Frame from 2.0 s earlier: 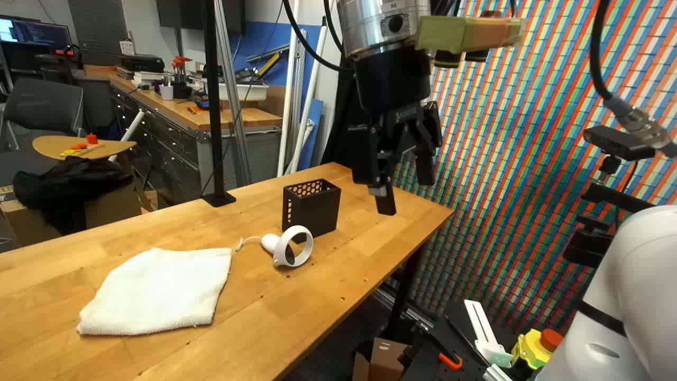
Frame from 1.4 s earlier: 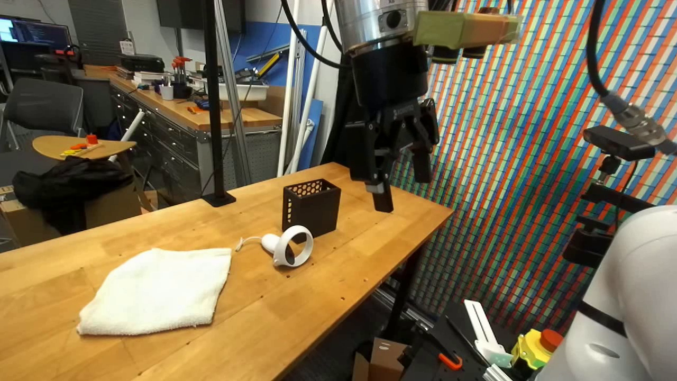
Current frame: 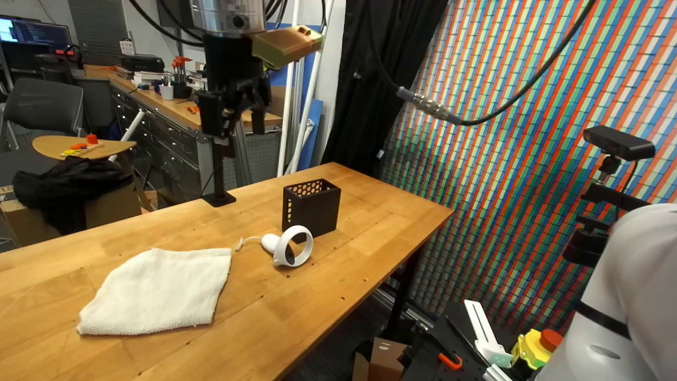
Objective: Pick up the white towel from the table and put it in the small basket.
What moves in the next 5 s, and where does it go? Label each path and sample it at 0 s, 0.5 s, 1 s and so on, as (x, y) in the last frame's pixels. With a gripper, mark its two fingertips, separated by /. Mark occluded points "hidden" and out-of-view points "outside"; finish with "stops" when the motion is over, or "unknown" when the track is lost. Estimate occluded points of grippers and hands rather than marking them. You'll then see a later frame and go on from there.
white towel: (160, 290) (160, 290) (160, 290) (160, 290) (157, 291) (148, 288) (152, 259) (165, 217) (202, 186) (262, 164) (315, 146)
gripper: (258, 132)/(231, 154) (215, 156)/(188, 180) (189, 201)/(162, 230) (183, 231)/(159, 261) (182, 257)/(159, 288) (170, 274)/(153, 295) (152, 273)/(149, 276) (158, 218)/(158, 218) (202, 160)/(202, 160) (274, 142)/(274, 142) (320, 137)/(320, 137)

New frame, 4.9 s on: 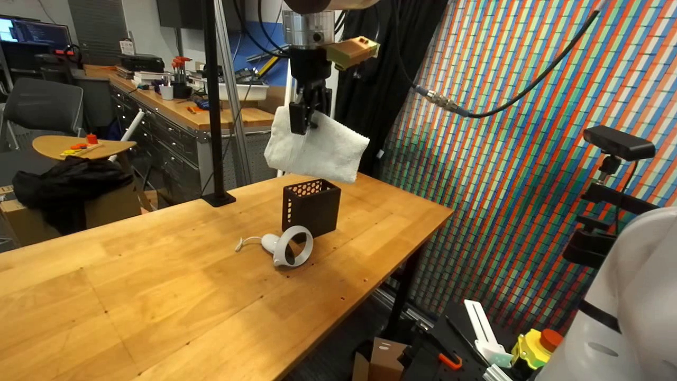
white towel: (314, 146) (322, 148) (330, 149) (322, 157) (312, 165) (310, 174) (307, 185) (304, 190) (301, 191) stops
gripper: (315, 137)/(315, 137) (340, 140)/(340, 140) (333, 143)/(333, 143) (322, 145)/(322, 145) (310, 156)/(310, 156) (311, 165)/(311, 165) (309, 175)/(309, 175) (303, 193)/(303, 193) (303, 201)/(303, 201) stops

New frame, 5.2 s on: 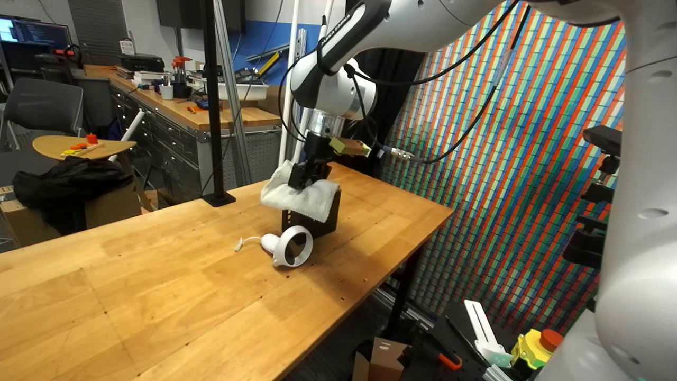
white towel: (299, 194) (299, 197) (300, 197) (300, 196) (300, 196) (300, 196) (304, 194) (314, 189) stops
small black basket: (311, 210) (309, 211) (309, 211) (309, 211) (309, 211) (309, 211) (312, 211) (322, 213) (327, 213) stops
gripper: (310, 199)/(303, 201) (319, 177)/(303, 183) (322, 174)/(308, 182) (320, 164)/(316, 168) (315, 166)/(315, 166) (311, 176)/(310, 176) (312, 190)/(312, 191) (327, 195)/(327, 195) (330, 199)/(330, 199) (328, 208)/(328, 208) (327, 216)/(327, 216)

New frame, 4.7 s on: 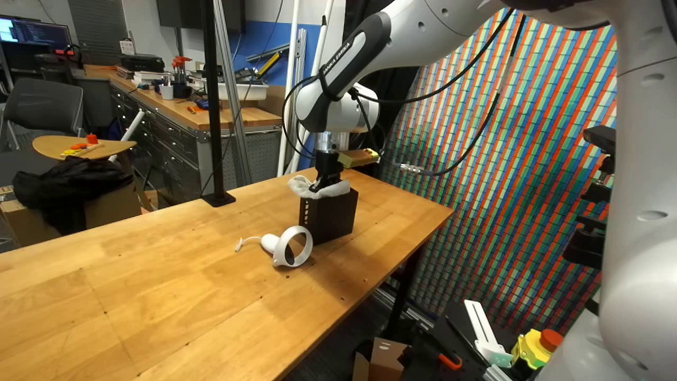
gripper: (327, 215)/(327, 215) (327, 215)/(327, 215) (327, 193)/(326, 194) (329, 163)/(329, 163) (340, 174)/(340, 174) (341, 187)/(341, 188) (344, 195)/(344, 195) (341, 195)/(341, 195) (339, 183)/(339, 183) (334, 185)/(334, 185) (332, 190)/(332, 190)

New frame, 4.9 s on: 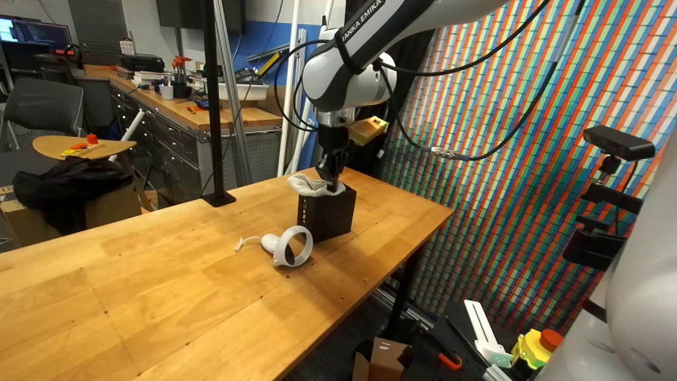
gripper: (332, 190)/(332, 190) (330, 188)/(330, 189) (329, 197)/(329, 197) (327, 206)/(327, 206) (329, 210)/(329, 211) (330, 195)/(330, 195) (321, 172)/(321, 172) (304, 164)/(304, 164) (304, 177)/(304, 177) (302, 185)/(302, 186) (309, 188)/(309, 188)

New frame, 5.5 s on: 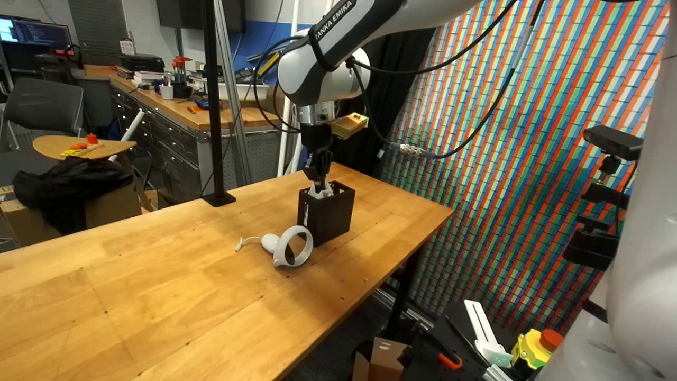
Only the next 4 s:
white towel: (323, 204) (324, 206) (325, 209) (325, 212) (324, 215) (329, 219) stops
gripper: (321, 191)/(321, 191) (329, 196)/(329, 196) (333, 200)/(333, 201) (332, 207)/(332, 207) (330, 220)/(330, 220) (332, 226)/(332, 226) (342, 199)/(342, 199) (351, 156)/(351, 156) (355, 149)/(351, 153)

